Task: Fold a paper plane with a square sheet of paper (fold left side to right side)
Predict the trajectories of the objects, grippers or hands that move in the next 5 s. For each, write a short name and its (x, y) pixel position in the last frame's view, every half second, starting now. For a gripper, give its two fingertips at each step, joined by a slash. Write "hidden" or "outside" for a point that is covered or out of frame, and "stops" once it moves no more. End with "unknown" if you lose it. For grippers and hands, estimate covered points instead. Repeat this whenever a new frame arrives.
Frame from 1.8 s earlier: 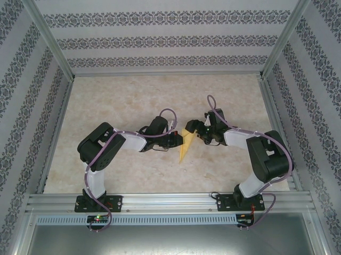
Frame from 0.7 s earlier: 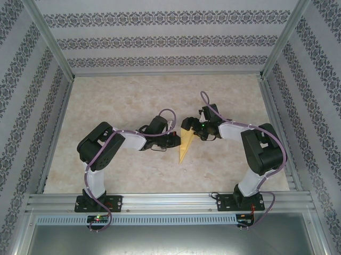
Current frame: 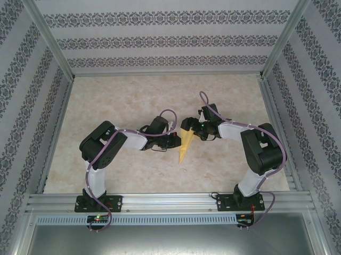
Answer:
robot's left gripper: (181, 144)/(182, 144) (181, 144)/(181, 144) (181, 144)/(181, 144) (181, 144)/(181, 144) (181, 144)/(181, 144) (181, 144)/(182, 144) (181, 139)/(183, 138) (186, 151)/(187, 151) (186, 154)/(187, 154) stops
robot's right gripper: (182, 127)/(194, 134) (184, 126)/(195, 132) (189, 132)/(189, 132) (188, 135)/(188, 135) (189, 137)/(189, 137) (189, 138)/(189, 138) (189, 138)/(189, 138) (189, 138)/(189, 138) (189, 138)/(189, 138) (189, 138)/(189, 138) (192, 131)/(192, 131)

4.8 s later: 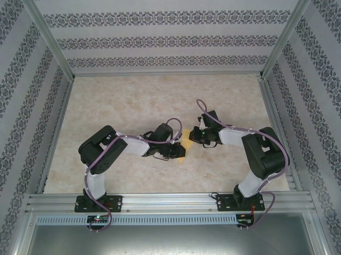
yellow folded paper plane: (186, 141) (186, 141) (186, 141) (186, 141) (186, 141) (187, 140) (187, 139) (190, 135) stops
robot's left gripper: (185, 156)/(186, 156) (185, 156)/(186, 156) (185, 156)/(186, 156) (185, 156)/(186, 156) (185, 156)/(186, 156) (185, 156)/(186, 156) (185, 156)/(186, 156) (185, 156)/(186, 156) (184, 157)/(184, 157) (191, 144)/(192, 144) (188, 143)/(189, 143)
robot's right gripper: (190, 138)/(190, 138) (192, 137)/(192, 137) (186, 143)/(186, 143) (188, 142)/(188, 142) (189, 141)/(189, 141) (193, 135)/(193, 135) (195, 132)/(195, 132) (197, 129)/(197, 129) stops

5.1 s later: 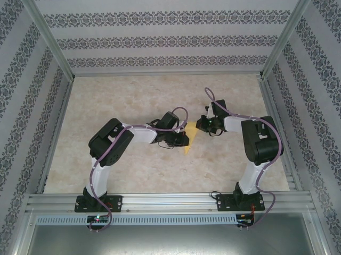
robot's right gripper: (197, 127)/(197, 127) (199, 125)/(199, 125) (194, 128)/(194, 128) (195, 126)/(195, 126) (198, 122)/(198, 122) (203, 116)/(203, 116) (190, 134)/(190, 134) (189, 138)/(189, 138) (189, 140)/(189, 140) (195, 128)/(195, 128) (192, 128)/(192, 128)

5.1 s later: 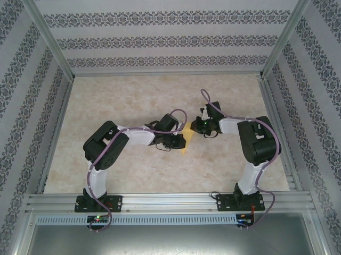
yellow folded paper plane: (188, 135) (188, 135) (186, 136) (185, 136) (185, 136) (186, 136) (186, 136) (186, 135) (173, 126) (182, 147) (182, 147)
robot's left gripper: (184, 146)/(185, 146) (190, 143)/(192, 143) (188, 147)/(189, 147) (183, 154)/(183, 154) (181, 153)/(182, 153) (161, 136)/(167, 136) (153, 137)/(160, 137) (151, 137)/(159, 137) (143, 134)/(152, 133) (136, 131)/(146, 130) (136, 133)/(148, 132)
robot's right gripper: (191, 128)/(191, 128) (191, 129)/(191, 129) (191, 130)/(191, 130) (190, 130)/(190, 130) (192, 120)/(195, 121) (182, 131)/(194, 132) (185, 138)/(192, 138) (191, 135)/(191, 135) (181, 129)/(181, 129) (186, 149)/(187, 149) (190, 146)/(197, 146)

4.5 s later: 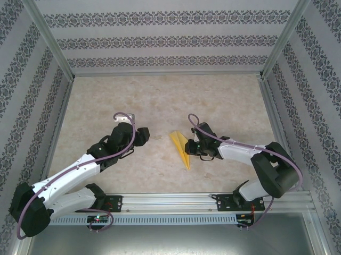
yellow folded paper plane: (182, 147) (182, 147) (182, 147) (181, 147) (181, 146) (181, 146) (181, 130) (181, 115) (181, 107) (181, 108) (182, 109)
robot's left gripper: (136, 131)/(146, 130) (136, 133)/(148, 132) (137, 134)/(150, 133) (137, 134)/(150, 133) (137, 134)/(150, 133) (137, 134)/(150, 133) (134, 135)/(152, 136) (138, 134)/(154, 142) (138, 134)/(154, 142) (135, 134)/(152, 142) (127, 130)/(145, 134)
robot's right gripper: (186, 149)/(187, 149) (190, 146)/(197, 146) (183, 157)/(191, 155) (184, 157)/(190, 156) (181, 157)/(188, 156) (183, 156)/(185, 156) (184, 131)/(184, 131) (181, 115)/(181, 115) (181, 118)/(183, 117) (181, 118)/(184, 118) (181, 114)/(187, 113)

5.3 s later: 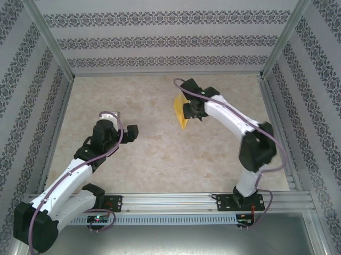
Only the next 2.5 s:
robot's left gripper: (116, 127)/(135, 127) (95, 124)/(116, 121) (93, 128)/(113, 127) (99, 123)/(118, 124) (105, 123)/(122, 125) (103, 119)/(121, 120)
robot's right gripper: (189, 114)/(200, 113) (222, 125)/(241, 126) (224, 120)/(242, 123) (221, 118)/(238, 118) stops

